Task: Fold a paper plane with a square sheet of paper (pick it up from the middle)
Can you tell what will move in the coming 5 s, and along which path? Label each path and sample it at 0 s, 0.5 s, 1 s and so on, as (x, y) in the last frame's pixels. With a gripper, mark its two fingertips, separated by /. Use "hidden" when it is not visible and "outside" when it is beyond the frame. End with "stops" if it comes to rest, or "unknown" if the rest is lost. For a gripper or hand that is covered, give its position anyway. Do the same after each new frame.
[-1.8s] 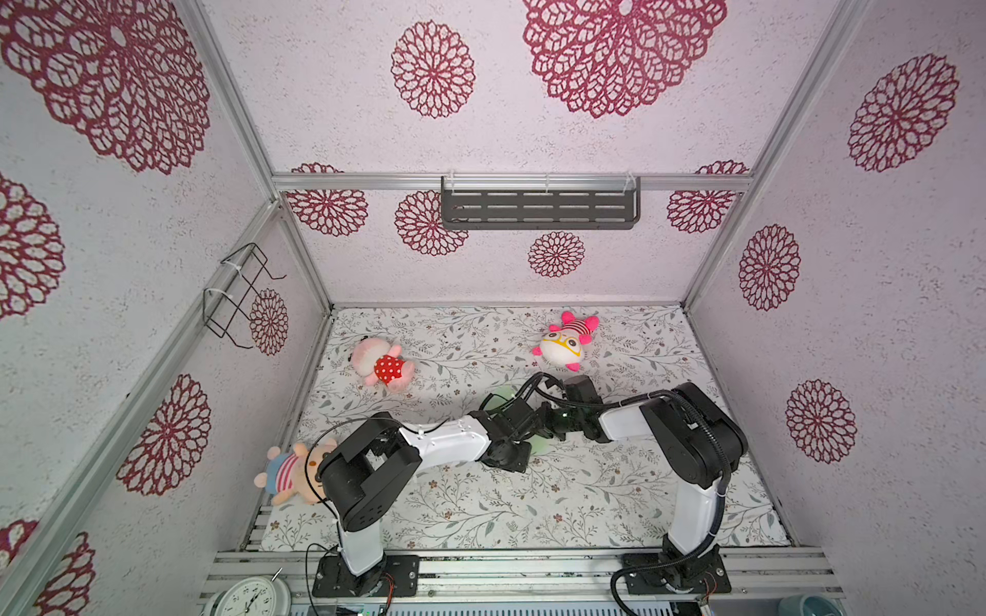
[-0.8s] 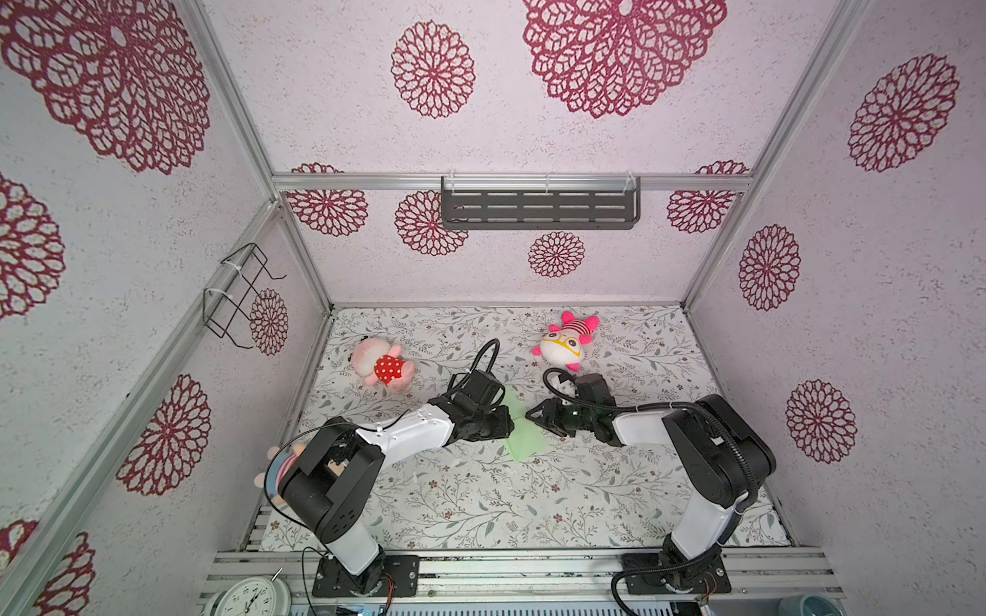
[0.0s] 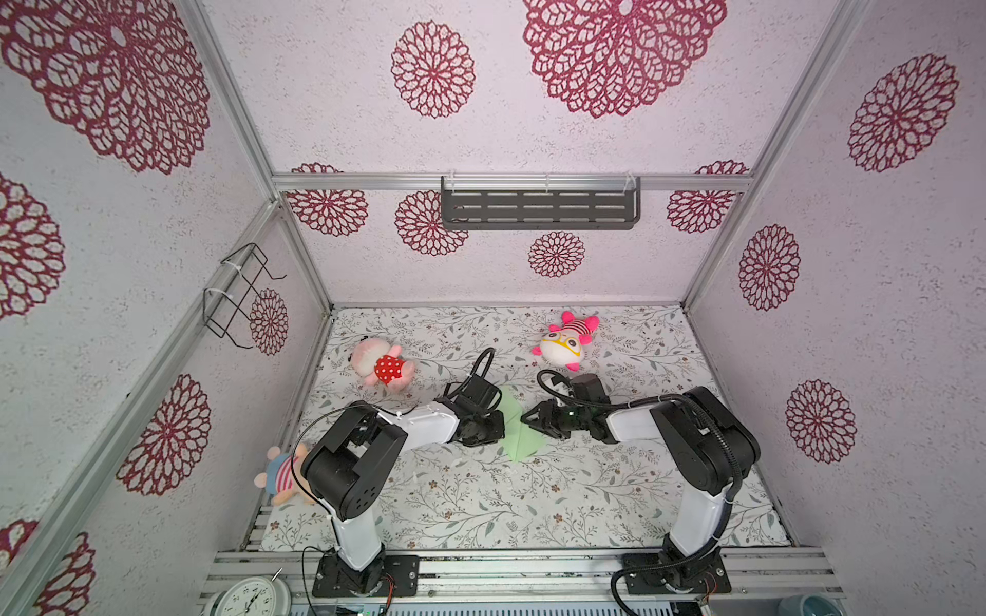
light green paper sheet: (518, 423) (516, 423) (513, 422) (507, 391) (500, 370) (499, 362) (496, 365) (486, 379) (471, 399) (460, 415) (464, 412)
robot's left gripper: (499, 434)/(499, 434) (499, 433)/(499, 433) (497, 432)/(499, 432) (480, 418)/(501, 405) (498, 399)/(512, 389) (504, 387)/(509, 383) (505, 387)/(506, 387) (477, 391)/(478, 391) (445, 414)/(446, 414) (468, 429)/(481, 432) (426, 394)/(459, 384)
robot's right gripper: (522, 419)/(529, 424) (516, 420)/(521, 423) (514, 426)/(515, 426) (512, 392)/(513, 392) (507, 368)/(507, 368) (506, 367)/(506, 367) (506, 368)/(507, 370) (540, 360)/(557, 368) (576, 376)/(603, 385) (582, 387)/(608, 396) (520, 403)/(541, 406)

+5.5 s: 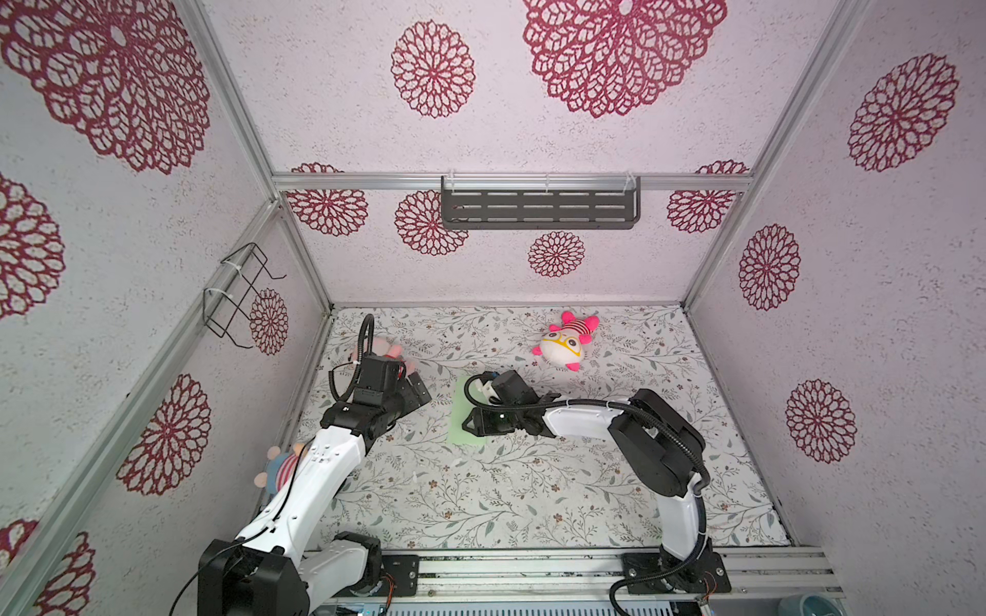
light green paper sheet: (468, 408) (492, 421) (503, 426) (503, 425) (502, 423) (502, 421) (502, 418) (503, 417) (506, 421) stops
robot's left gripper: (388, 406)/(423, 386) (397, 405)/(429, 385) (435, 428)/(461, 405) (464, 444)/(486, 423) (484, 446)/(497, 432) (492, 441)/(504, 429) (498, 434)/(508, 424) (496, 437)/(506, 427) (504, 441)/(511, 432) stops
robot's right gripper: (464, 426)/(476, 425) (494, 442)/(506, 439) (508, 423)/(521, 423) (504, 418)/(515, 418) (505, 414)/(515, 417) (505, 412)/(514, 416) (505, 412)/(514, 416) (506, 412)/(515, 416) (506, 412)/(515, 416) (507, 413)/(515, 417) (513, 418)/(520, 422)

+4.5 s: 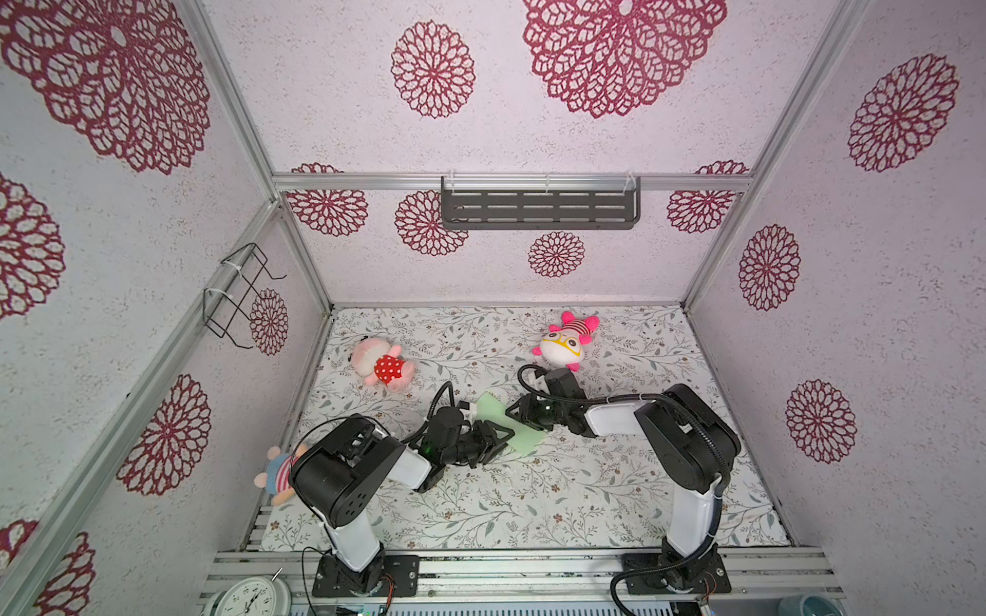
light green paper sheet: (508, 423) (510, 427) (508, 428) (502, 423) (496, 417) (492, 416) (490, 416) (483, 419) (476, 428) stops
robot's left gripper: (507, 444)/(514, 434) (507, 443)/(511, 436) (504, 438)/(506, 436) (495, 426)/(495, 425) (494, 419)/(495, 419) (494, 421)/(494, 421) (493, 423)/(493, 422) (460, 421)/(469, 410) (465, 410)/(471, 404) (470, 415)/(472, 413) (471, 417)/(471, 417)
robot's right gripper: (507, 413)/(515, 417) (513, 418)/(520, 422) (513, 418)/(522, 425) (523, 403)/(543, 400) (513, 443)/(526, 422) (501, 456)/(507, 436) (501, 441)/(503, 433) (497, 451)/(497, 450) (483, 458)/(484, 457) stops

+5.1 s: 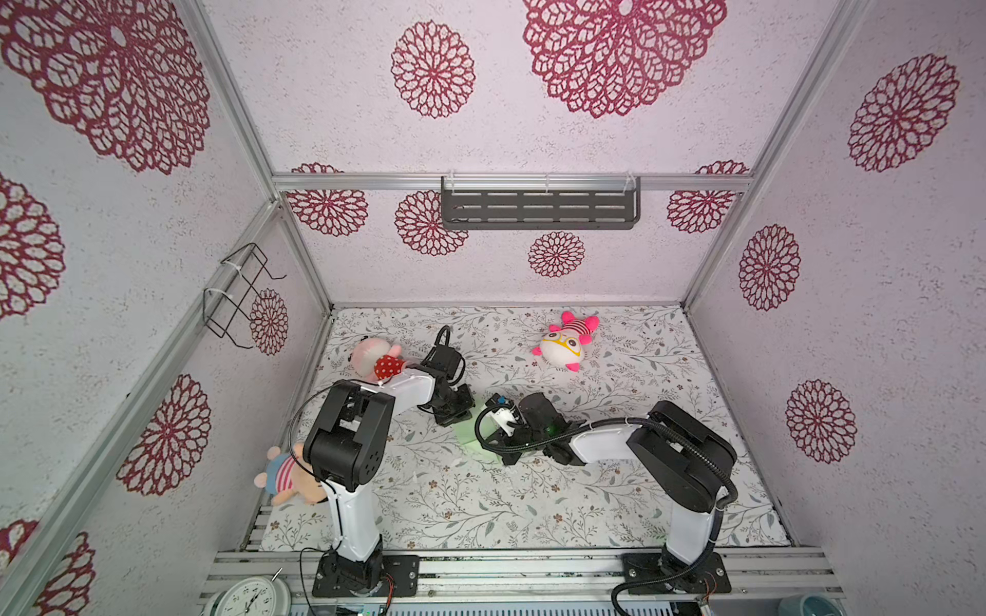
robot's left gripper: (471, 417)/(472, 417) (474, 416)/(474, 416) (475, 416)/(475, 416) (475, 416)/(476, 416) (475, 416)/(476, 416) (475, 416)/(476, 416) (476, 416)/(476, 416) (476, 416)/(477, 415) (467, 410)/(471, 407) (481, 438)/(483, 436) (481, 439)/(483, 438)

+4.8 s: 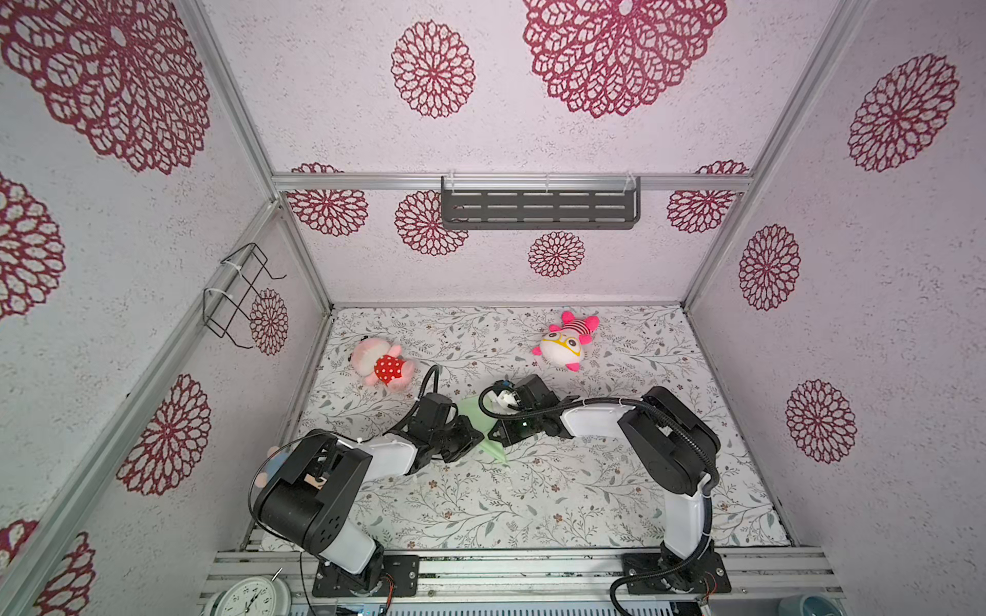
robot's right gripper: (490, 437)/(491, 436) (490, 437)/(491, 436) (488, 437)/(491, 436) (492, 437)/(493, 437) (491, 436)/(492, 436) (491, 436)/(492, 436) (490, 436)/(492, 435) (495, 419)/(501, 416) (487, 445)/(489, 442) stops

